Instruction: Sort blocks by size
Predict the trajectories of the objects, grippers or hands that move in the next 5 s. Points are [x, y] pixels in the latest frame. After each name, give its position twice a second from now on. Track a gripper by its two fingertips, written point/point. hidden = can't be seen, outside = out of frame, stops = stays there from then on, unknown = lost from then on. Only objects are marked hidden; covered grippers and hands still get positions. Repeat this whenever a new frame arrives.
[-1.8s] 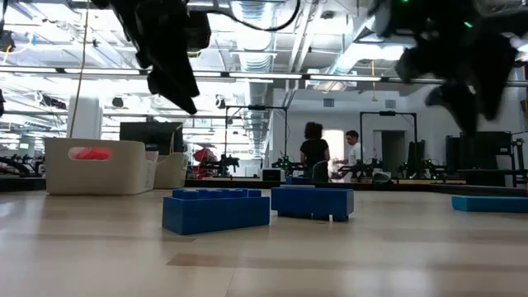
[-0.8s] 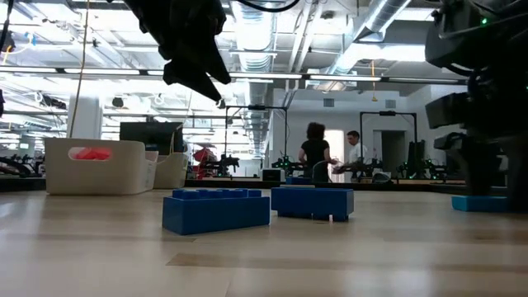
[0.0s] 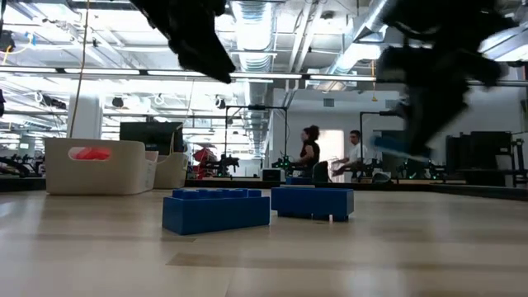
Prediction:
long teal block: [402, 148] [332, 62] [327, 49] [322, 37] [304, 35] [234, 74] [165, 114] [94, 143] [57, 154] [62, 152] [62, 152]
white plastic bin with label: [100, 167] [100, 167] [100, 167] [100, 167] [100, 167] [100, 167] [100, 167] [97, 167] [86, 166] [80, 166] [80, 166]
robot's left gripper: [230, 81]/[233, 71] [257, 49]/[252, 45] [284, 45]/[278, 40] [298, 46]/[293, 44] [309, 23]/[306, 23] [303, 29]/[302, 27] [166, 108]/[167, 107] [85, 147]/[86, 147] [35, 140]/[33, 141] [84, 128]/[83, 127] [162, 108]/[162, 91]
robot's right gripper: [409, 156]/[403, 158] [331, 57]/[327, 73] [320, 55]/[315, 74] [307, 27]/[303, 50] [313, 16]/[311, 41] [305, 7]/[301, 44] [317, 45]/[318, 73] [319, 40]/[319, 69] [316, 40]/[316, 68] [315, 41]/[315, 69] [332, 61]/[332, 86]

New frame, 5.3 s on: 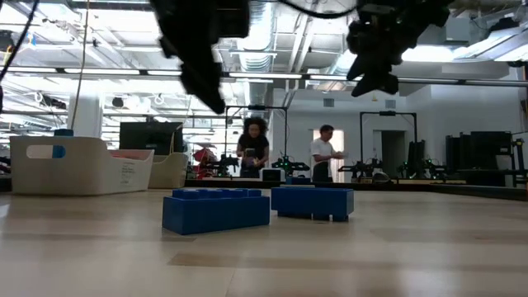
large blue studded brick: [312, 203] [312, 203] [312, 203] [311, 203] [303, 201] [239, 154] [145, 134] [117, 138] [90, 143] hidden hidden
robot's left gripper: [220, 111]/[216, 91] [309, 125]/[305, 107] [340, 148]/[330, 136] [333, 203]/[318, 204] [307, 209]/[300, 211] [238, 162]/[237, 162] [145, 132]/[148, 132] [84, 149]/[93, 156] [76, 152]/[93, 158] [98, 128]/[117, 126] [172, 87]/[174, 52]
robot's right gripper: [347, 79]/[352, 96] [359, 65]/[365, 80] [366, 60]/[374, 74] [375, 56]/[382, 71] [377, 56]/[385, 71] [382, 47]/[392, 58] [377, 55]/[387, 65] [357, 51]/[367, 62] stops

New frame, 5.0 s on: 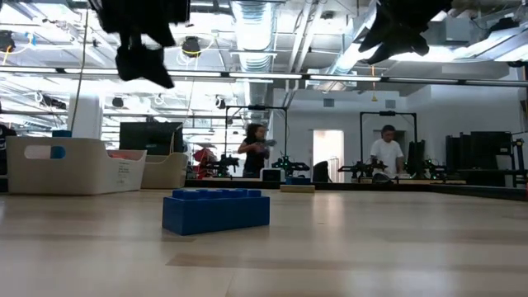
large blue studded brick: [215, 210] [215, 210] [215, 210] [215, 210] [201, 204] [176, 194] [172, 192] [180, 188] [158, 136] [101, 111] [164, 179]
robot's left gripper: [172, 87]/[174, 52] [191, 153]/[206, 120] [225, 179]/[233, 173] [231, 168]/[228, 156] [237, 199]/[229, 204] [223, 142]/[230, 143] [157, 181]/[176, 180] [154, 197]/[161, 198] [167, 141]/[173, 137] [81, 110]/[89, 107] [113, 113]/[123, 107]
robot's right gripper: [358, 53]/[367, 64] [364, 62]/[373, 71] [369, 64]/[377, 73] [369, 63]/[377, 73] [368, 64]/[377, 74] [367, 62]/[376, 72] [358, 53]/[367, 64] [358, 53]/[367, 64] [356, 51]/[365, 63] [351, 46]/[360, 58] [331, 64]/[341, 75]

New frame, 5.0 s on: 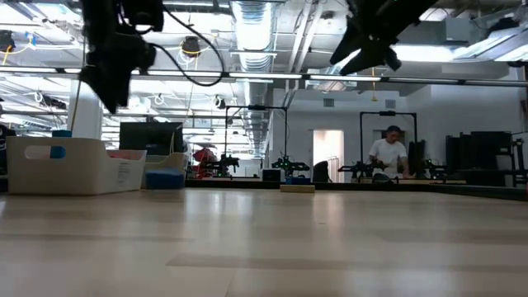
long teal block: [59, 153] [59, 153] [59, 153] [59, 153] [59, 153] [59, 153] [59, 153] [63, 152] [70, 151] stops
large blue studded brick: [164, 179] [177, 184] [188, 187] [188, 187] [188, 187] [159, 156] [114, 131] [92, 140] hidden hidden hidden
robot's left gripper: [113, 113]/[123, 107] [166, 144]/[173, 139] [188, 169]/[194, 164] [191, 182]/[194, 180] [182, 191]/[185, 190] [170, 158]/[174, 157] [96, 122]/[105, 124] [132, 121]/[146, 121] [218, 148]/[227, 143] [269, 154]/[278, 150] [279, 165]/[291, 162]
robot's right gripper: [331, 64]/[341, 75] [316, 87]/[326, 99] [319, 83]/[329, 95] [319, 83]/[329, 95] [319, 82]/[329, 95] [325, 77]/[334, 90] [321, 71]/[329, 84] [320, 69]/[329, 83] [342, 86]/[354, 99] [379, 87]/[393, 100] [384, 80]/[398, 94]

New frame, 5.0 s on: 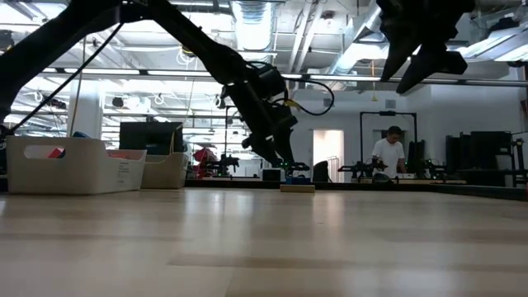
small blue brick: [298, 183] [298, 183] [298, 183] hidden [300, 186] [300, 186] hidden hidden hidden [255, 129] [179, 122]
robot's left gripper: [279, 165]/[291, 162] [283, 172]/[294, 170] [294, 179]/[304, 177] [298, 180]/[299, 180] [302, 166]/[307, 164] [293, 182]/[303, 182] [297, 185]/[301, 186] [293, 179]/[296, 180] [274, 153]/[278, 152] [250, 128]/[254, 127] [191, 125]/[195, 122]
robot's right gripper: [384, 80]/[398, 94] [378, 79]/[393, 93] [379, 77]/[393, 91] [380, 75]/[394, 90] [381, 69]/[395, 85] [381, 61]/[393, 77] [388, 55]/[400, 71] [390, 54]/[402, 71] [381, 59]/[392, 73] [375, 69]/[386, 81] [372, 74]/[381, 85]

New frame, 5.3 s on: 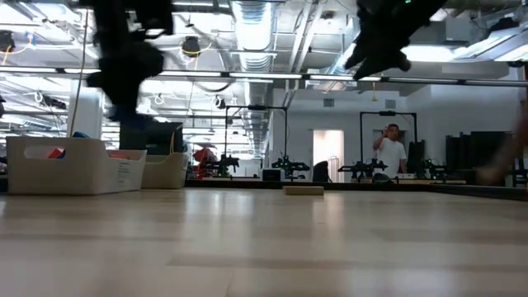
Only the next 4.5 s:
small blue brick: [132, 119] [92, 136] stops
flat wooden block: [304, 191] [304, 191] [304, 191] [304, 191] [304, 191] [304, 191] [308, 189] [308, 159] [298, 111] [295, 91]
robot's left gripper: [130, 118]/[136, 116] [100, 121]/[117, 117] [157, 119]/[170, 108] [156, 108]/[170, 93] [156, 107]/[169, 93] [156, 108]/[169, 94] [156, 108]/[169, 95] [194, 96]/[207, 77] [253, 96]/[267, 71] [266, 94]/[278, 67]
robot's right gripper: [346, 70]/[355, 81] [331, 79]/[337, 92] [320, 125]/[323, 133] [317, 166]/[316, 169] [307, 178]/[306, 179] [312, 191]/[311, 192] [313, 196]/[312, 195] [316, 159]/[316, 161] [306, 110]/[307, 111] [304, 96]/[305, 98]

